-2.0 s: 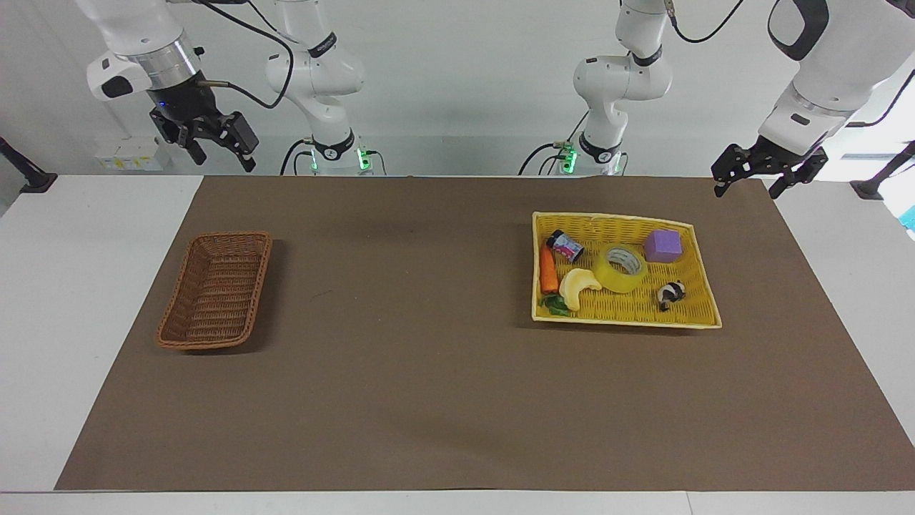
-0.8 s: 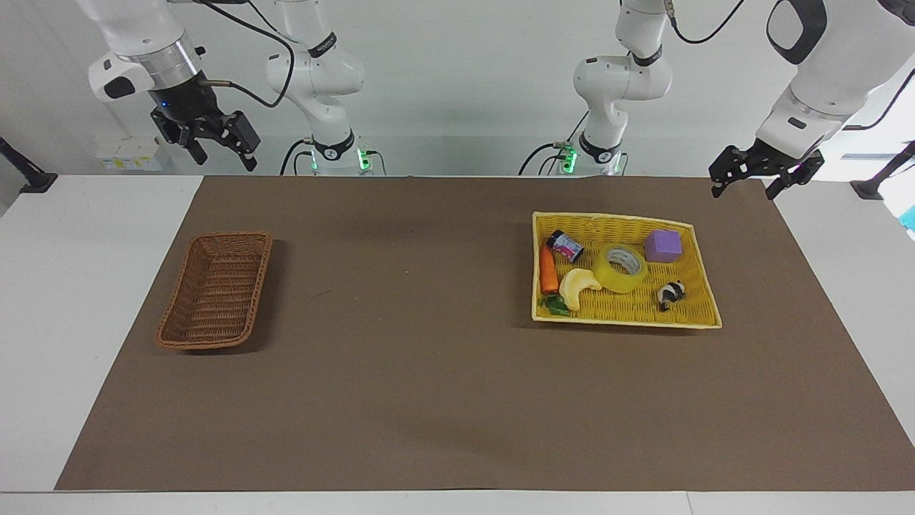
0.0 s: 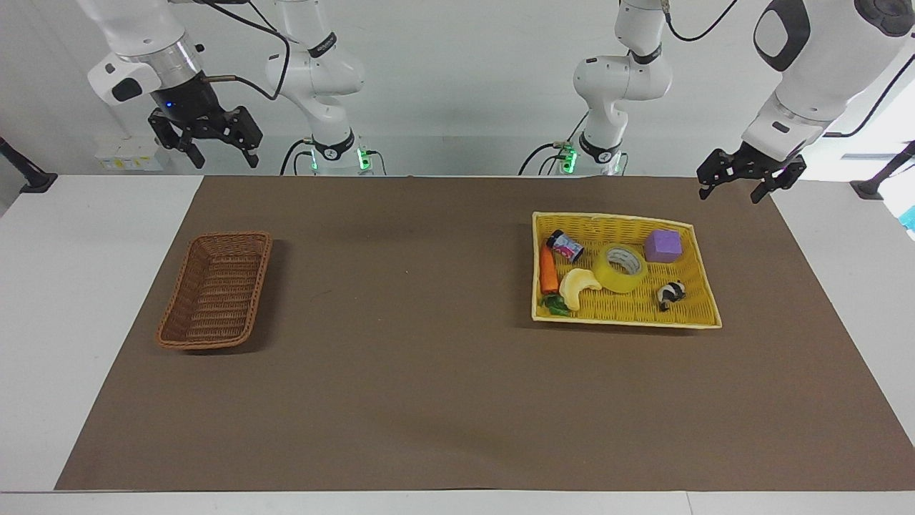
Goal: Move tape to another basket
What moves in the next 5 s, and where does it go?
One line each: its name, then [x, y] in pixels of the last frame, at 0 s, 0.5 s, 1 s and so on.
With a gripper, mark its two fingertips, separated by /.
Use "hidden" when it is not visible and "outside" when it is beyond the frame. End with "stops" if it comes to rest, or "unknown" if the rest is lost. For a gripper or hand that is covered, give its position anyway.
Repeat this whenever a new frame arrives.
yellow tape roll: [620, 267] [620, 267] [620, 267] [620, 267] [620, 267] [620, 268] [618, 268] [614, 266] [626, 257] [657, 242] [680, 230]
robot's left gripper: [705, 196]/[753, 199] [705, 196]/[753, 200] [704, 196]/[752, 200] [689, 209]/[735, 218] [661, 239]/[701, 249] [641, 267]/[665, 272] [635, 275]/[651, 278] [621, 272]/[638, 275] [637, 262]/[646, 264] [675, 243]/[684, 244] [700, 228]/[711, 227]

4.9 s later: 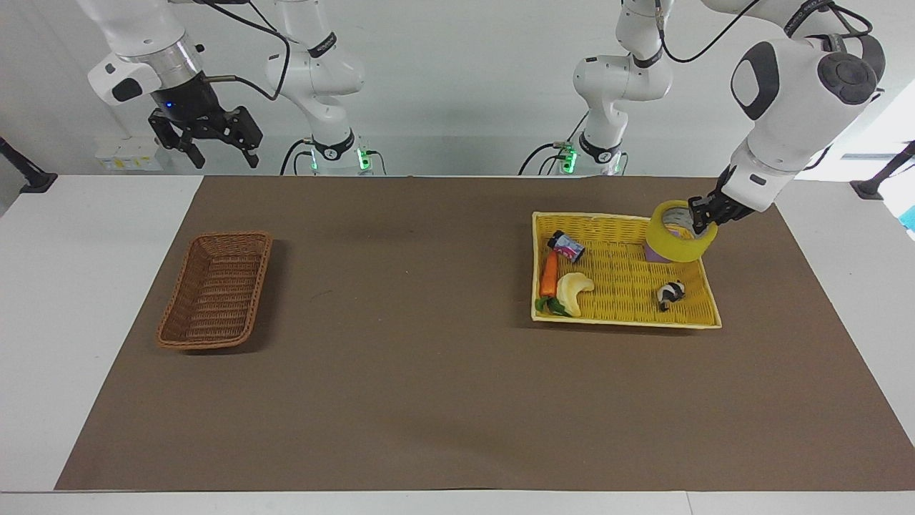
yellow tape roll: [681, 230] [676, 229] [619, 227] [521, 205] [454, 187] [437, 181] stops
robot's left gripper: [697, 231]/[708, 230] [694, 228]/[705, 226] [634, 224]/[645, 222] [532, 203]/[542, 201] [461, 183]/[470, 182] [453, 182]/[462, 181] stops
robot's right gripper: [203, 164]/[253, 164] [203, 164]/[253, 164] [203, 164]/[253, 164] [203, 164]/[253, 164] [203, 164]/[253, 164] [203, 164]/[253, 164] [203, 164]/[253, 164] [203, 164]/[253, 164] [204, 164]/[254, 164] [243, 166]/[294, 160] [321, 173]/[363, 151]

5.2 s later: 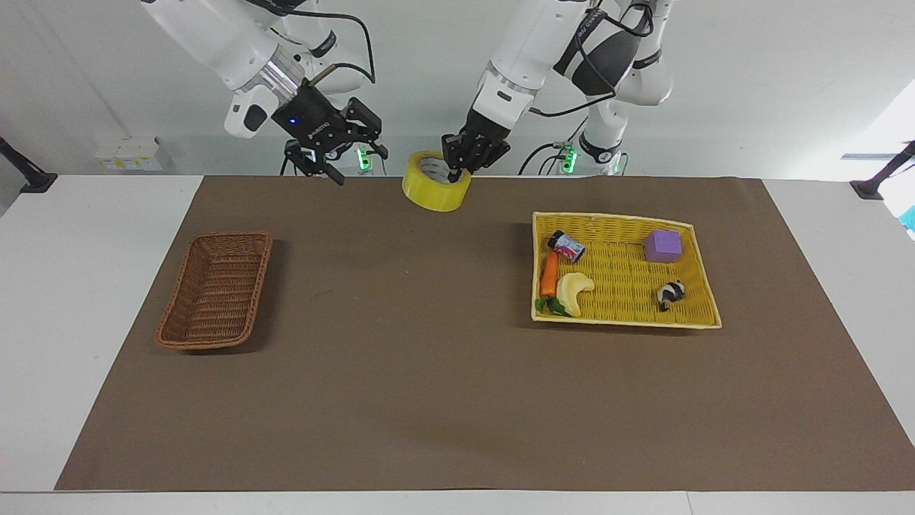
yellow tape roll: [436, 180] [435, 180] [422, 176] [411, 174] [399, 176] [355, 185] [296, 203] [250, 244] [234, 254] [223, 258] [222, 265]
robot's left gripper: [452, 182]/[461, 182] [451, 182]/[460, 181] [431, 173]/[441, 174] [428, 173]/[438, 174] [422, 154]/[455, 160] [487, 166]/[525, 168] [580, 194]/[623, 196] [675, 203]/[722, 205] [703, 192]/[754, 195] [725, 188]/[777, 193] [725, 186]/[778, 191]
robot's right gripper: [346, 181]/[386, 157] [380, 197]/[419, 172] [381, 196]/[419, 170] [396, 190]/[408, 180] [387, 191]/[387, 191] [367, 192]/[367, 192] [290, 212]/[290, 212] [242, 255]/[242, 255] [227, 267]/[227, 267] [218, 269]/[218, 269] [217, 275]/[217, 275]

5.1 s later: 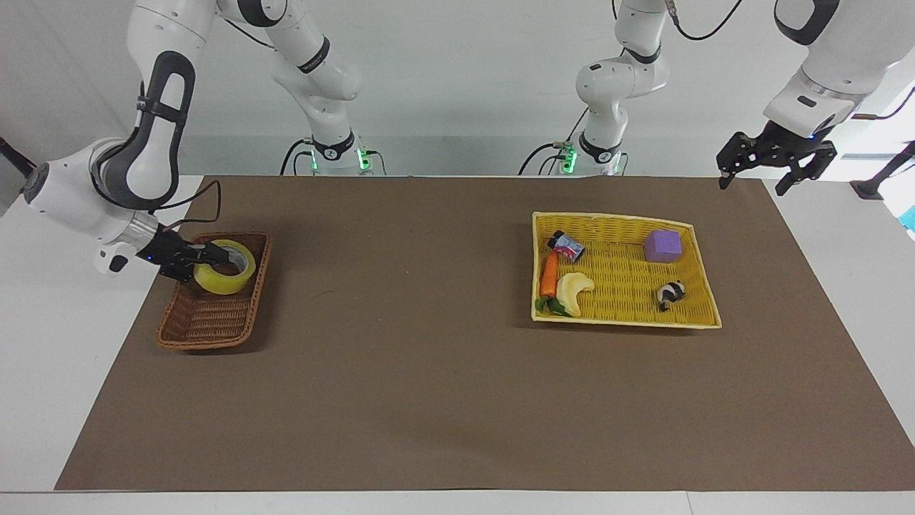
robot's left gripper: [725, 186]/[778, 191] [713, 187]/[766, 194] [716, 187]/[770, 195] [714, 187]/[767, 193] [709, 187]/[761, 192] [709, 187]/[760, 192] [707, 187]/[758, 190] stops
robot's right gripper: [218, 276]/[219, 275] [202, 281]/[227, 270] [178, 298]/[215, 283] [189, 305]/[232, 294] [210, 297]/[253, 294] [235, 264]/[280, 268] [186, 186]/[233, 194] [198, 176]/[245, 185] [199, 174]/[247, 182] stops

